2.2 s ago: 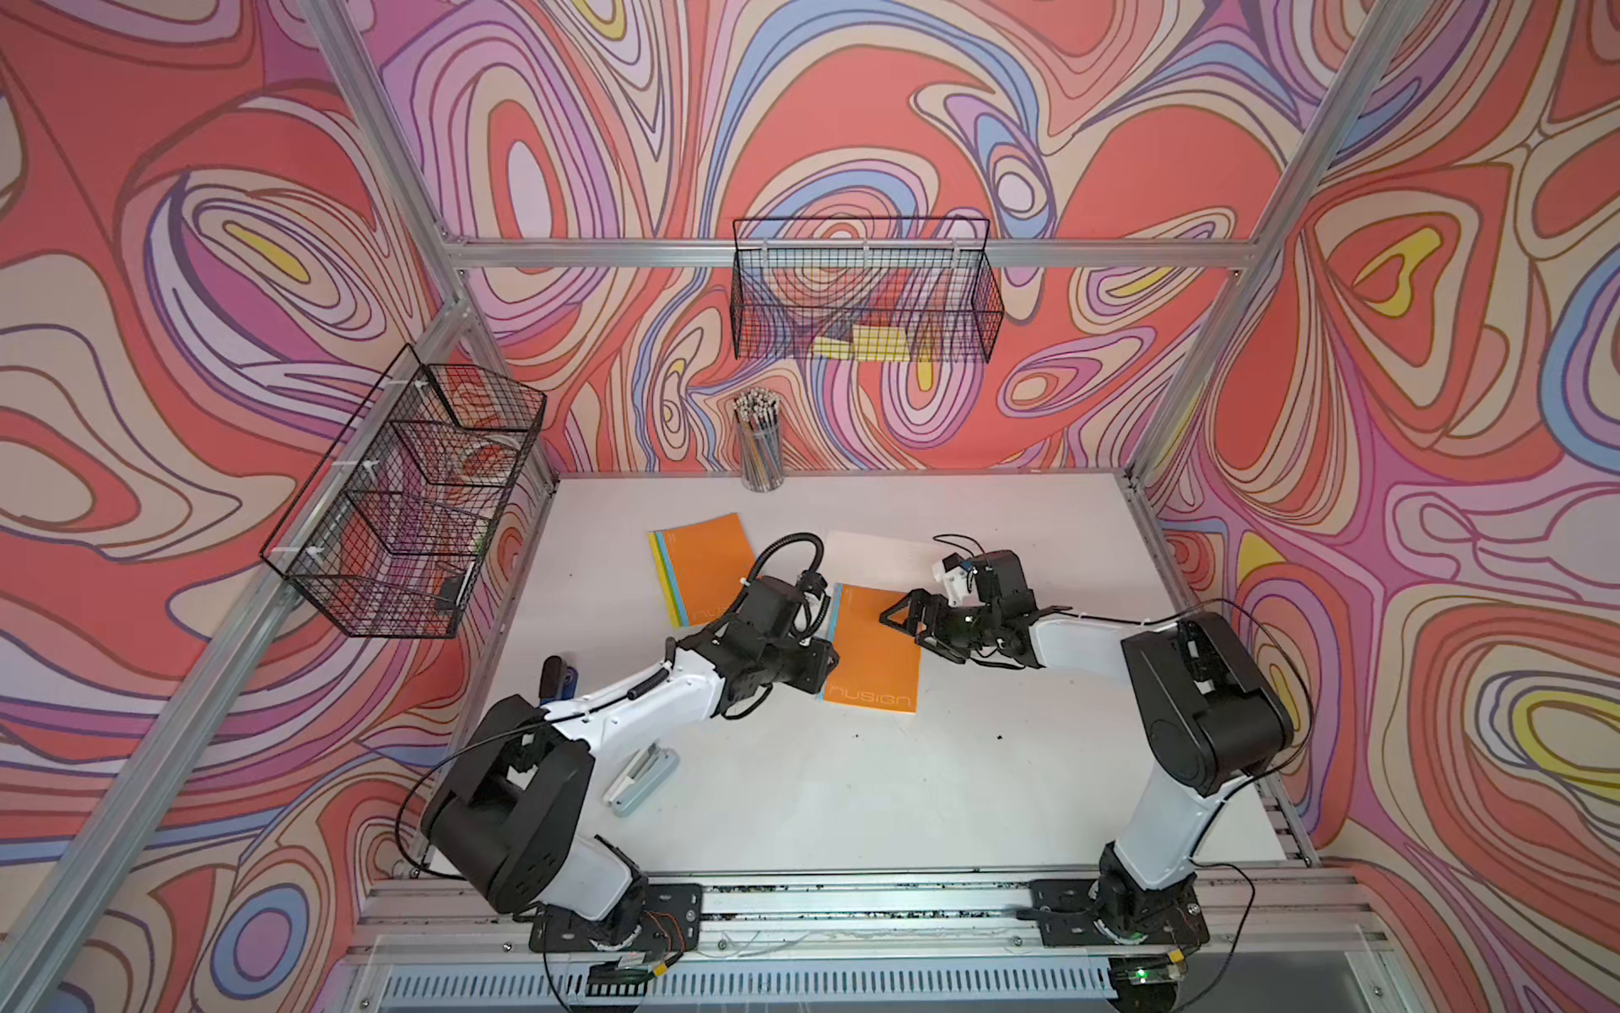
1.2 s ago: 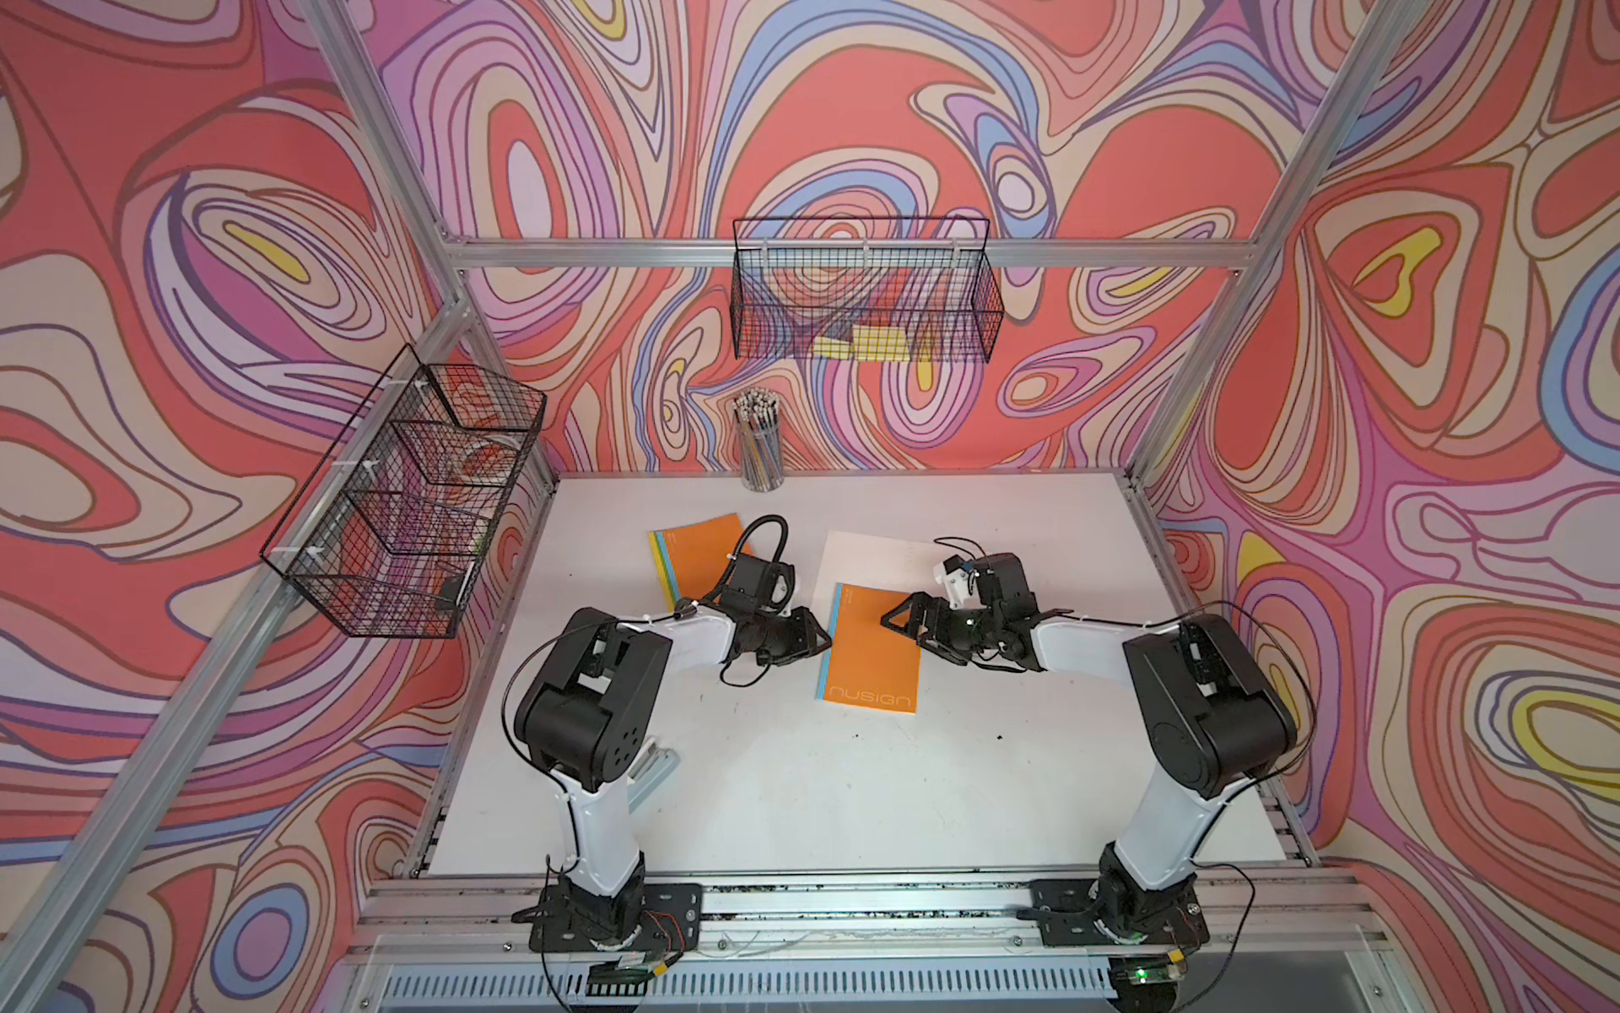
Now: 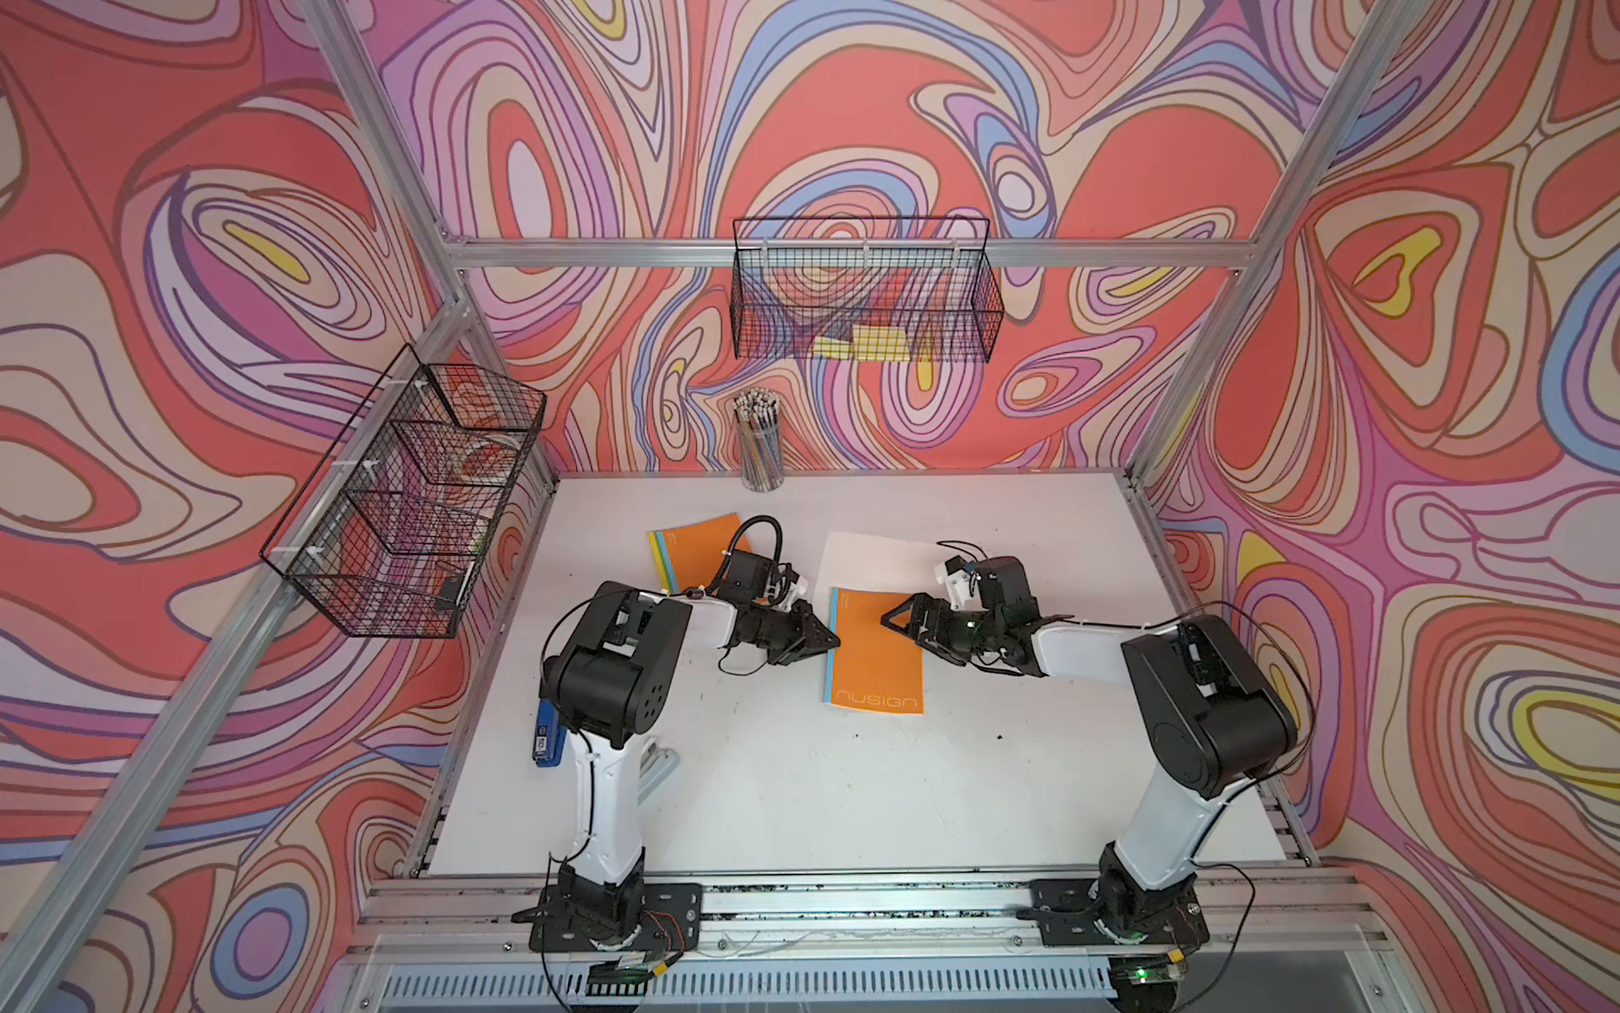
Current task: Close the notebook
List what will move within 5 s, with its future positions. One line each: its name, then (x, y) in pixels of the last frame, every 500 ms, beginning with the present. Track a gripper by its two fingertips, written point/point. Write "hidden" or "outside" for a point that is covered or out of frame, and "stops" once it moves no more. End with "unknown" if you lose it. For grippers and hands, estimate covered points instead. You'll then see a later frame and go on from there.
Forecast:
orange notebook with blue spine: (876, 651) (876, 651) (869, 632) (845, 593) (796, 550) (768, 548) (742, 549) (721, 558) stops
robot's left gripper: (836, 647)/(840, 644) (836, 644)/(838, 643) (832, 627)/(833, 626) (807, 591)/(809, 590) (757, 550)/(759, 548) (705, 530)/(706, 528) (695, 546)/(697, 545) (685, 558)/(686, 556) (676, 567)/(678, 565) stops

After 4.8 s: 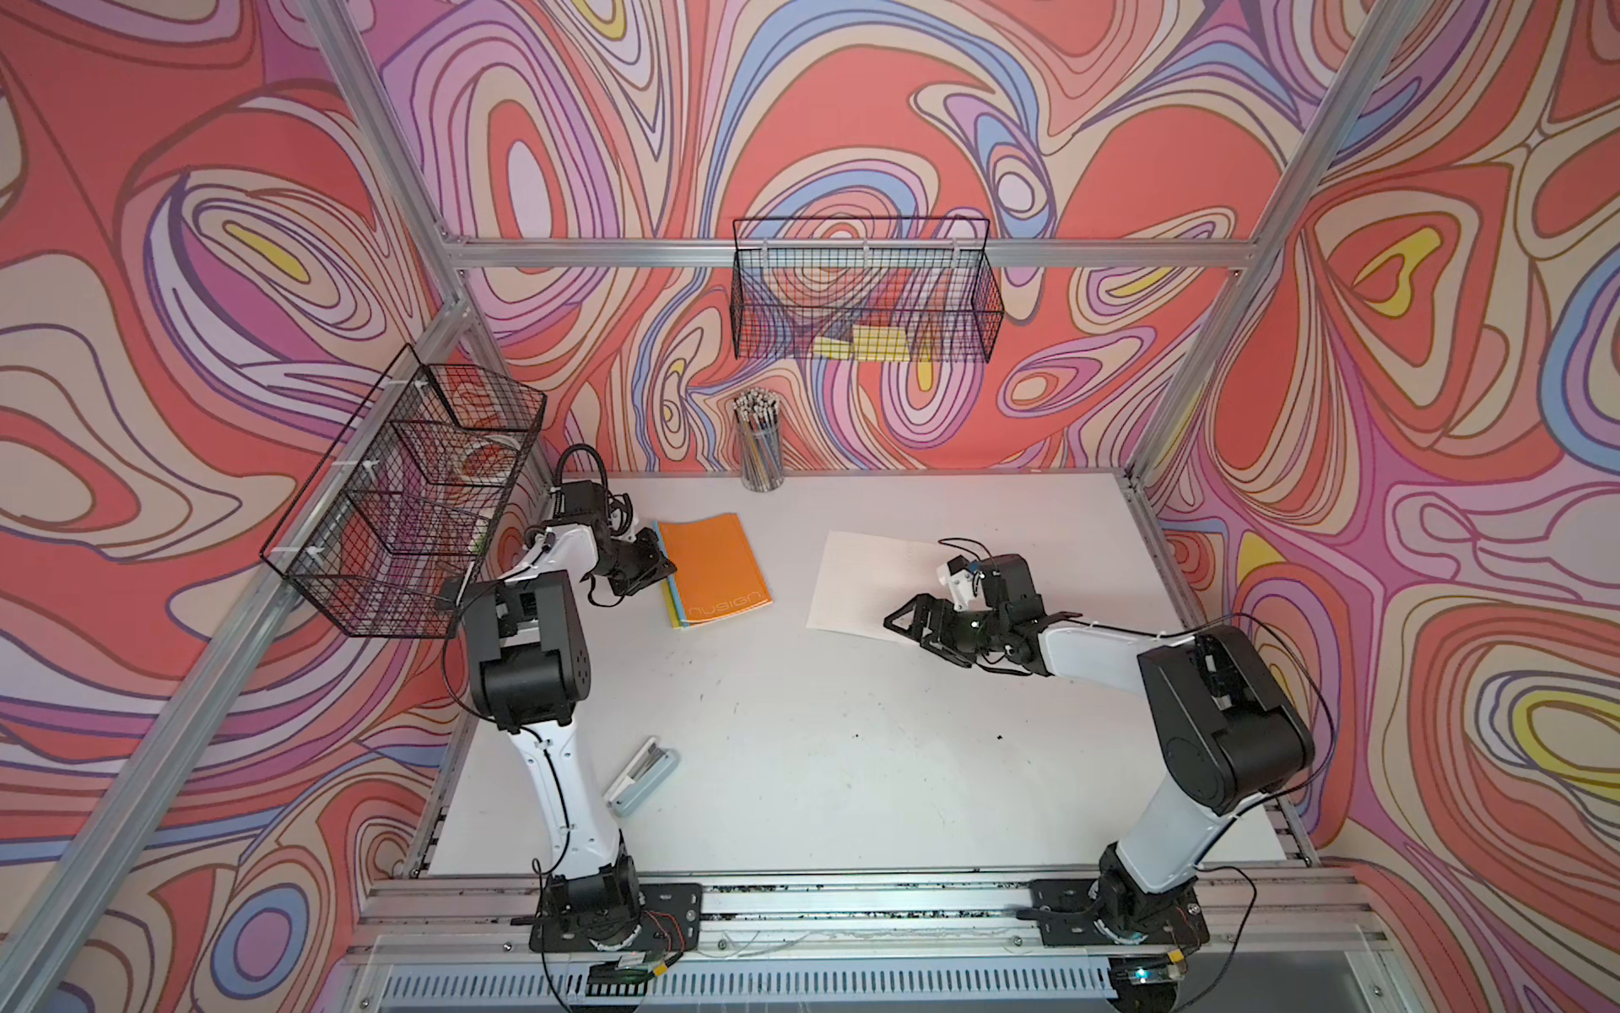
robot's left gripper: (672, 571)/(675, 568) (660, 577)/(671, 569) (643, 562)/(660, 551) (744, 593)/(762, 581) (788, 617)/(806, 604) (803, 621)/(819, 607) (808, 636)/(823, 620) (828, 641)/(841, 624) (838, 641)/(849, 624) (848, 635)/(856, 617) (850, 629)/(850, 628)
robot's right gripper: (885, 622)/(920, 643) (885, 622)/(920, 642) (876, 597)/(908, 615) (881, 573)/(912, 590) (930, 562)/(960, 583) (937, 579)/(967, 604) (936, 591)/(966, 615) (939, 600)/(971, 625) stops

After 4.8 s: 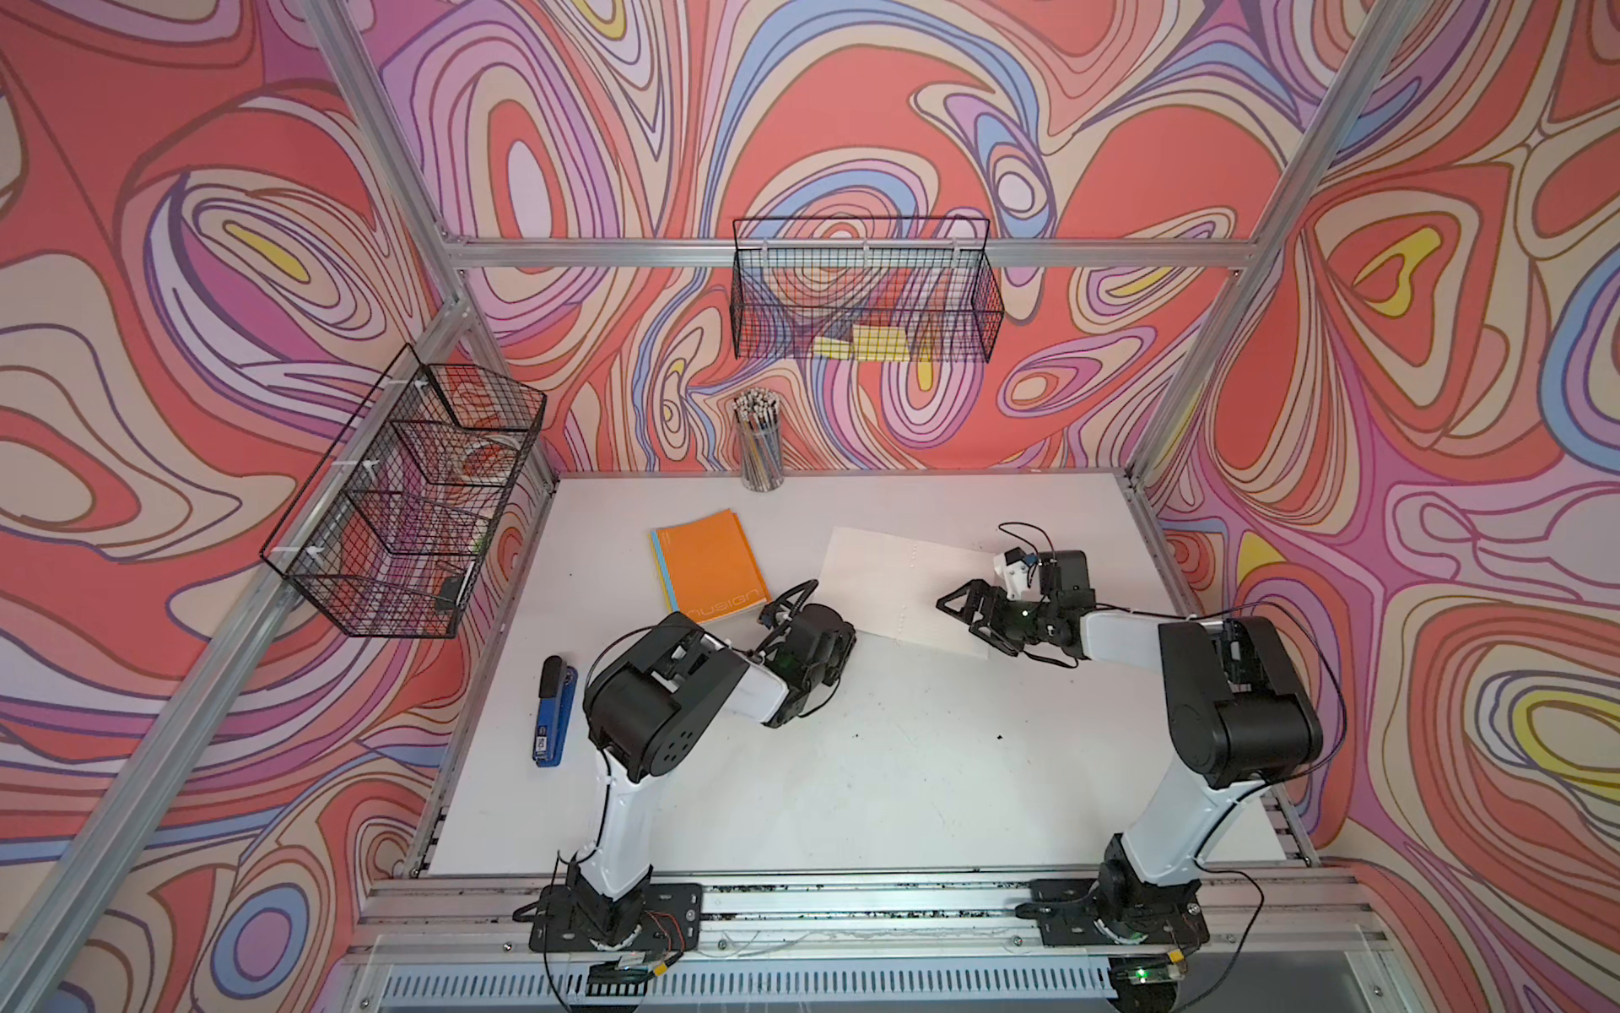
robot's left gripper: (849, 631)/(851, 626) (849, 628)/(850, 627) (848, 628)/(848, 628) (851, 616)/(852, 616) (837, 593)/(837, 593) (850, 596)/(851, 596) (881, 618)/(882, 618) (890, 644)/(890, 645) (883, 634)/(883, 634) (859, 593)/(871, 596) (870, 595)/(884, 594)
robot's right gripper: (939, 605)/(970, 629) (938, 605)/(970, 630) (938, 605)/(968, 630) (938, 605)/(969, 631) (946, 578)/(976, 601) (947, 583)/(978, 607) (977, 555)/(1006, 581) (976, 541)/(1002, 569) (922, 542)/(946, 568) (907, 559)/(934, 587) (912, 589)/(942, 616)

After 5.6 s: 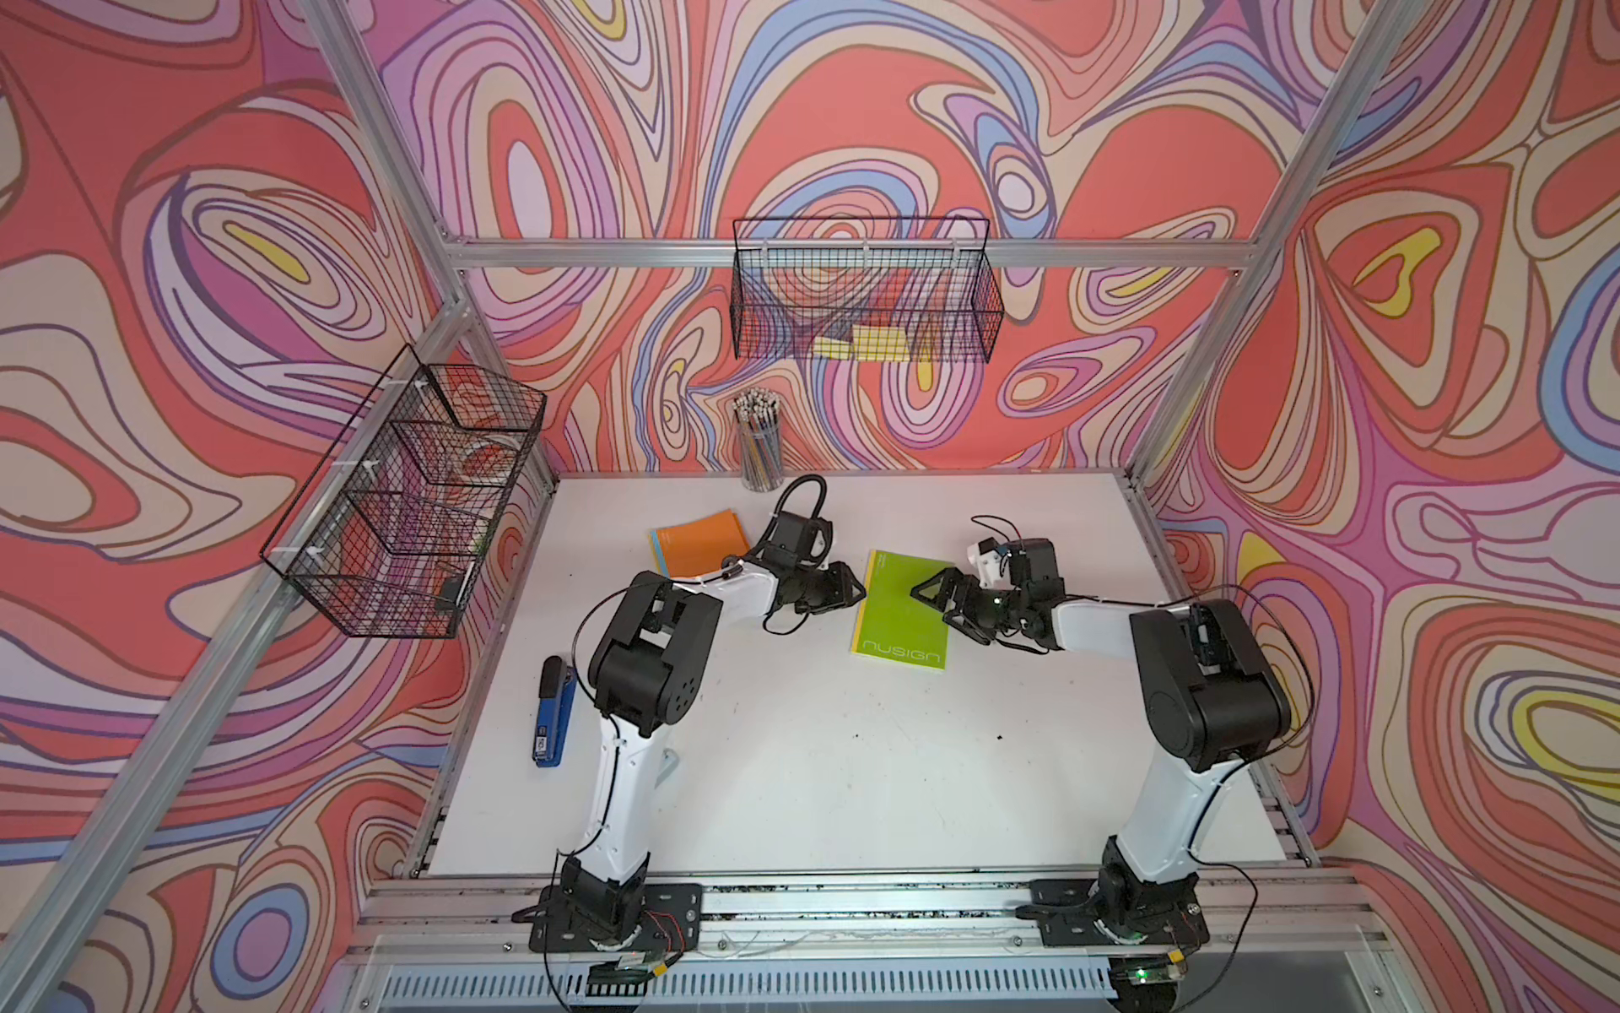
green notebook with white pages: (904, 608) (904, 608) (904, 608) (908, 610) (914, 608) (918, 602) (919, 600) (914, 605) (881, 612) (845, 599) (802, 566)
robot's left gripper: (850, 598)/(867, 593) (854, 592)/(868, 583) (853, 597)/(868, 588) (864, 601)/(878, 593) (877, 601)/(884, 594) (890, 584)/(895, 576) (897, 604)/(898, 603) (890, 609)/(893, 609) (852, 622)/(855, 621) (820, 607)/(823, 607) (790, 574)/(792, 573)

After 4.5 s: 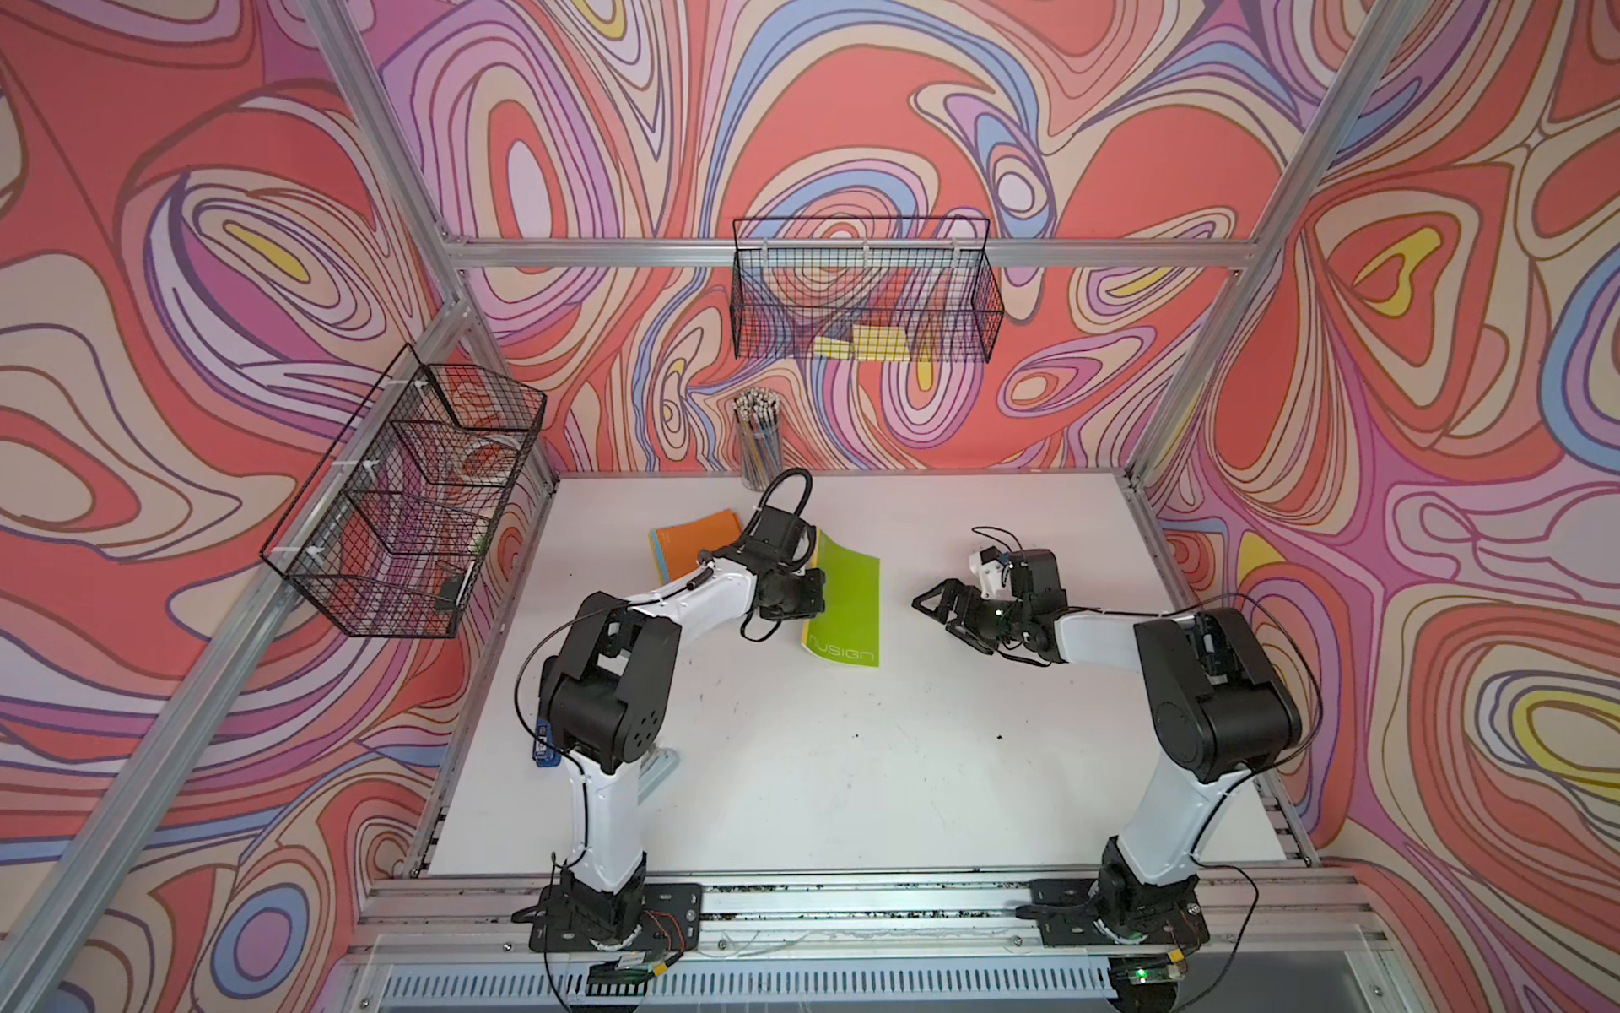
green notebook with white pages: (843, 598) (799, 563) (764, 541) (735, 526) (711, 519) (711, 543) (711, 560) stops
robot's left gripper: (818, 605)/(820, 604) (786, 572)/(789, 571) (728, 540)/(731, 539) (697, 530)/(699, 529) (695, 531)/(697, 529) (696, 555)/(698, 553) (691, 572)/(693, 570) (687, 569)/(689, 567) (688, 577)/(690, 575) (678, 584)/(689, 574) (664, 584)/(678, 574)
robot's right gripper: (914, 604)/(946, 628) (914, 604)/(945, 627) (912, 604)/(944, 627) (912, 604)/(943, 627) (912, 604)/(943, 627) (912, 604)/(943, 627) (885, 598)/(918, 621) (803, 533)/(832, 553) (759, 542)/(786, 564) (757, 542)/(782, 565) (762, 558)/(787, 581)

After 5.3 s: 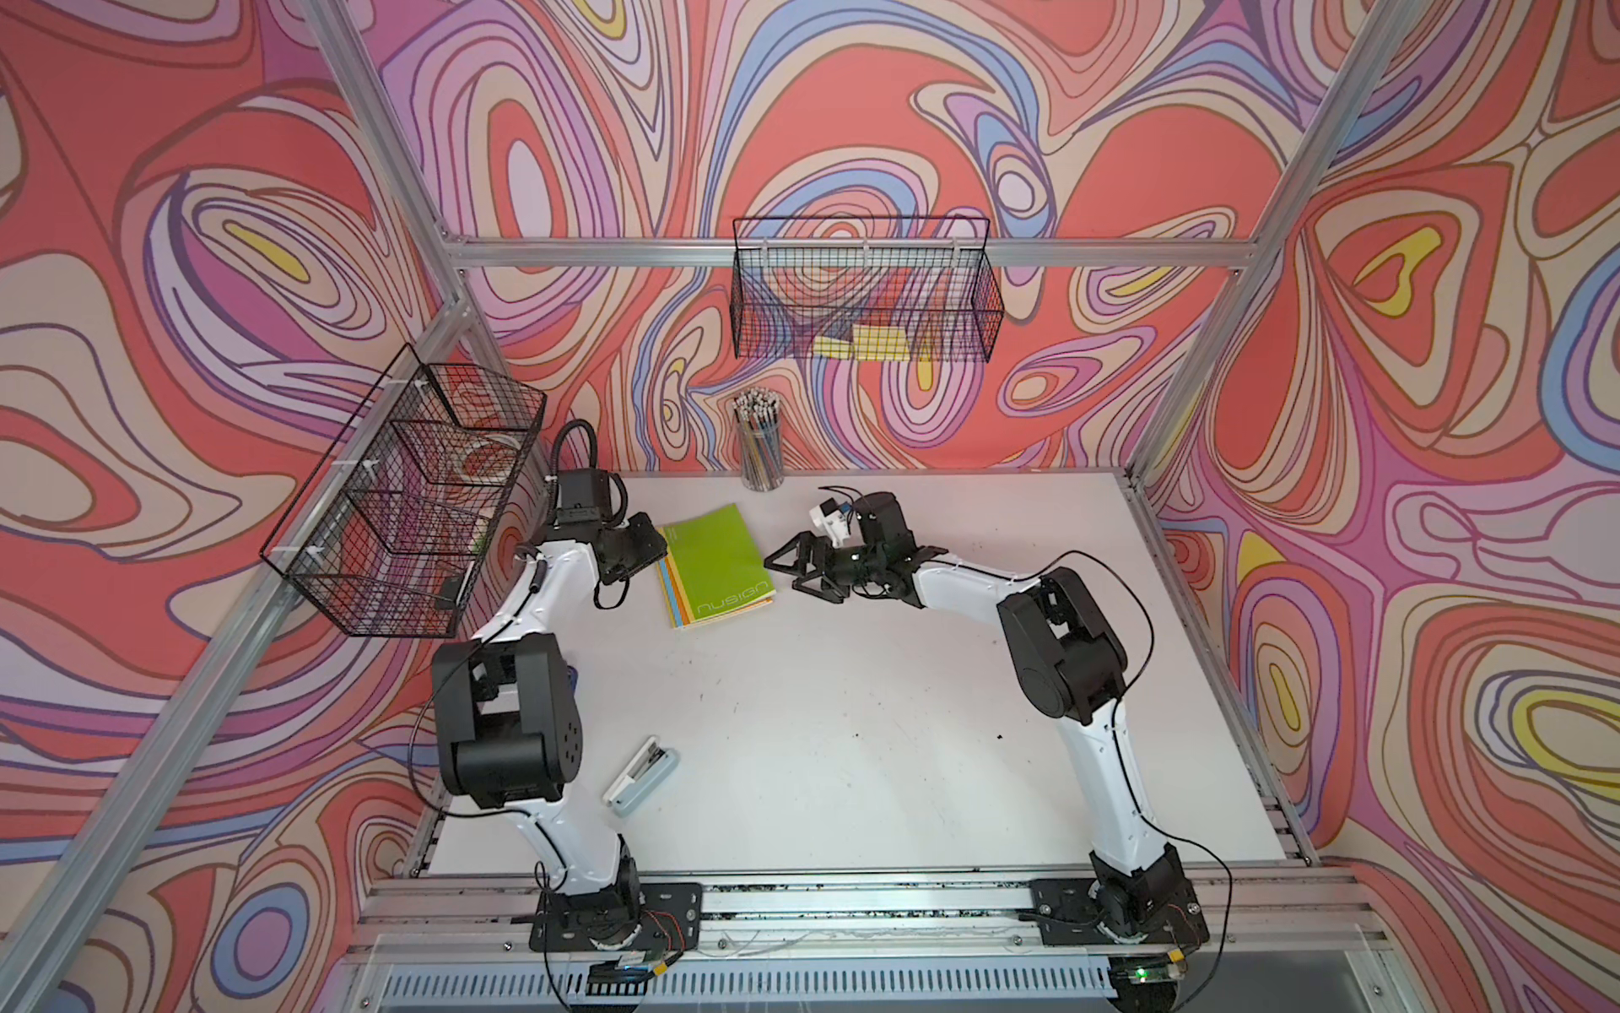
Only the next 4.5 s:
robot's left gripper: (645, 555)/(665, 542) (611, 530)/(663, 510) (600, 603)/(663, 583) (580, 654)/(647, 634) (601, 655)/(665, 640) (610, 637)/(673, 630) (620, 632)/(682, 629) (615, 622)/(677, 618) stops
robot's right gripper: (765, 562)/(792, 584) (779, 556)/(811, 564) (889, 561)/(925, 568) (971, 581)/(1018, 591) (1042, 595)/(1105, 614) (1072, 586)/(1136, 612) (1051, 593)/(1114, 608) (1034, 580)/(1095, 591) stops

